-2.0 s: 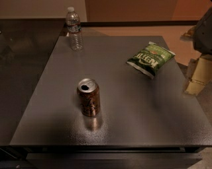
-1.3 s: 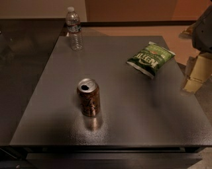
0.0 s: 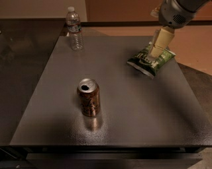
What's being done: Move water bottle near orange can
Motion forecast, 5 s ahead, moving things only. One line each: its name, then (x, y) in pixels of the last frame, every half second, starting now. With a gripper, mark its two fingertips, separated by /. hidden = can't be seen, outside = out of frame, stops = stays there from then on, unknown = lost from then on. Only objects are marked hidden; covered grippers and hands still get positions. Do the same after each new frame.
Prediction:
robot gripper: (150, 59)/(151, 14) (141, 50)/(144, 7) (131, 48)/(137, 7) (120, 47)/(131, 9) (110, 44)/(125, 11) (98, 42)/(115, 14) (89, 41)/(106, 17) (82, 42)/(99, 17) (80, 43)/(97, 17) (78, 45)/(95, 17) (75, 45)/(92, 17)

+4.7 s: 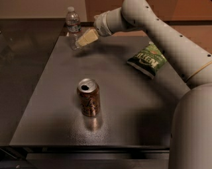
clear plastic water bottle: (75, 30) (75, 30) (75, 30) (75, 30) (75, 30) (75, 29) (76, 27) (77, 27) (80, 31) (85, 39) (92, 46)
robot gripper: (78, 45)/(94, 17) (74, 44)/(91, 17) (70, 42)/(88, 17) (67, 40)/(84, 17) (65, 39)/(79, 18) (66, 35)/(77, 19) (68, 31)/(75, 20) (68, 31)/(75, 20) (71, 36)/(79, 24) (76, 44)/(85, 30) (83, 52)/(93, 36)

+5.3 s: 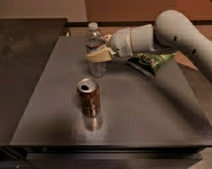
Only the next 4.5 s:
clear plastic water bottle: (96, 51) (97, 54) (98, 57) (100, 61) (105, 67) (109, 70) (111, 73) (112, 76) (111, 77) (110, 79)
robot gripper: (87, 56)/(97, 39) (88, 60)/(99, 42) (88, 64)/(100, 44) (91, 69)/(103, 47) (96, 75)/(107, 52) (100, 78)/(111, 55) (103, 82)/(113, 58) (104, 85)/(114, 60) (103, 87)/(113, 62) (103, 89)/(112, 64)

